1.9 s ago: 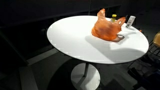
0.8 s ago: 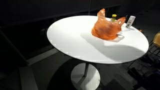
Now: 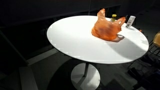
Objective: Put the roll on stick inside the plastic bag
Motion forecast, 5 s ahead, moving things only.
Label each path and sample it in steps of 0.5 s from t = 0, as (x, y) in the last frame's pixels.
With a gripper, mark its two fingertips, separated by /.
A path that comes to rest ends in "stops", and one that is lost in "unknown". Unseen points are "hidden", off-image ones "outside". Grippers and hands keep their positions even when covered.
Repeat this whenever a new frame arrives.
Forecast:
white roll-on stick: (130, 22) (130, 22) (130, 22) (130, 22) (130, 22) (130, 22) (130, 22) (130, 22) (129, 21) (124, 18) (118, 15)
black robot gripper: outside outside outside (134, 8)/(137, 8) (133, 11)/(137, 11) (132, 14)/(136, 14) (131, 17)/(135, 17) (130, 18)/(135, 19) (128, 17)/(133, 18) (123, 14)/(128, 15) (118, 10)/(122, 11)

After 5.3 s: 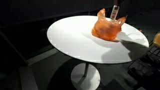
white roll-on stick: (114, 13) (114, 12) (110, 13) (105, 14) (101, 17) (99, 23) (101, 26) hidden hidden hidden hidden
black robot gripper: (116, 8)/(118, 9) (116, 7)/(118, 8) (111, 8)/(114, 9) (106, 9)/(109, 10) (102, 13)/(104, 13) (101, 19)/(103, 18) (103, 22)/(106, 22) (104, 24)/(110, 22) (104, 24)/(111, 21) outside outside

